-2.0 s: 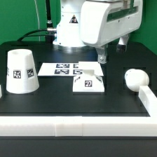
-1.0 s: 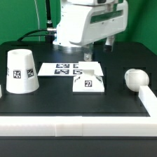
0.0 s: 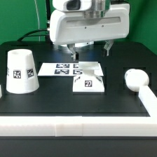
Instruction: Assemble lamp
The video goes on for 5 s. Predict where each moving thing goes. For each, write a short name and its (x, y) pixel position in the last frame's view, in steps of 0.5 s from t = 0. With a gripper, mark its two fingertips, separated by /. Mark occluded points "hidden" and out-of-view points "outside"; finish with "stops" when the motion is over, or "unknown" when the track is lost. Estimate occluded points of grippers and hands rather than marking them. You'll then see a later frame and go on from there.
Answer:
white square lamp base: (89, 79) (89, 79) (89, 79) (89, 79) (89, 79) (92, 81) (105, 91) (121, 103) (129, 106) (133, 107) (133, 107)
gripper: (78, 59)/(102, 56) (78, 60)/(105, 58) (76, 64)/(102, 64) (76, 70)/(102, 70) (79, 70)/(99, 70) (79, 70)/(99, 70) (95, 83)/(117, 82) (111, 98)/(136, 96) (121, 100)/(147, 98) (117, 101)/(150, 98) (115, 89)/(147, 87)

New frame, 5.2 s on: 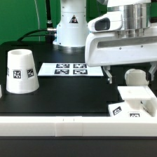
white lamp bulb: (137, 80) (137, 80) (137, 80) (137, 80) (137, 80) (137, 80) (137, 79) (137, 72) (137, 65) (139, 59) (139, 57)
gripper: (116, 82)/(147, 79) (124, 75)/(154, 72) (129, 72)/outside (129, 70)/(156, 68) (126, 74)/(152, 72) (125, 81)/(151, 79) (124, 83)/(150, 81) (126, 83)/(147, 81) (124, 63)/(147, 60) (127, 63)/(151, 60) (124, 58)/(149, 54)

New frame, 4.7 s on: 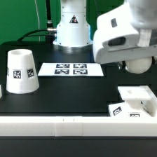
white lamp bulb: (138, 60) (140, 56) (141, 52) (138, 49) (137, 52) (137, 59) (136, 66) (137, 69) (139, 69) stops
gripper: (126, 66)/(150, 62) (128, 53)/(154, 48) (128, 56)/(155, 51) (124, 46)/(153, 42) (121, 48)/(151, 45) (123, 60)/(152, 56) (122, 69)/(150, 65) (122, 70)/(151, 66) (121, 60)/(156, 56) (120, 53)/(155, 48) (123, 56)/(156, 50)

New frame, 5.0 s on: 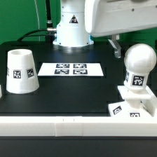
gripper: (123, 56)/(156, 50) (125, 62)/(156, 57) (127, 64)/(154, 59) (128, 63)/(154, 59) (122, 63)/(153, 61) (123, 61)/(153, 63) (129, 59)/(153, 64) (135, 59)/(150, 66) (132, 59)/(152, 67) (127, 61)/(156, 65) (122, 61)/outside

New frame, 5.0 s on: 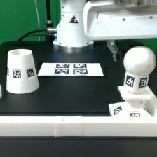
white lamp bulb: (138, 70) (138, 70) (138, 71) (137, 71) (137, 71) (138, 71) (138, 71) (135, 71) (134, 71) (134, 71) (135, 71)
gripper: (122, 61)/outside (122, 63)/outside (128, 66)/(155, 59) (133, 68)/(148, 58) (140, 69)/(140, 59) (144, 73)/(130, 62) (142, 73)/(129, 64) (139, 73)/(127, 63) (129, 73)/(131, 63) (124, 72)/(137, 64) (122, 70)/(145, 65)

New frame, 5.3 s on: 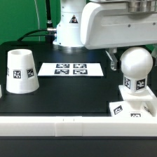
gripper: (120, 69)/(148, 66) (118, 67)/(150, 67) (122, 65)/(151, 70) (129, 64)/(151, 72) (137, 64)/(147, 74) (137, 63)/(150, 75) (130, 64)/(155, 72) (125, 66)/outside (120, 68)/(156, 66) (121, 71)/(153, 64) (125, 73)/(145, 63)

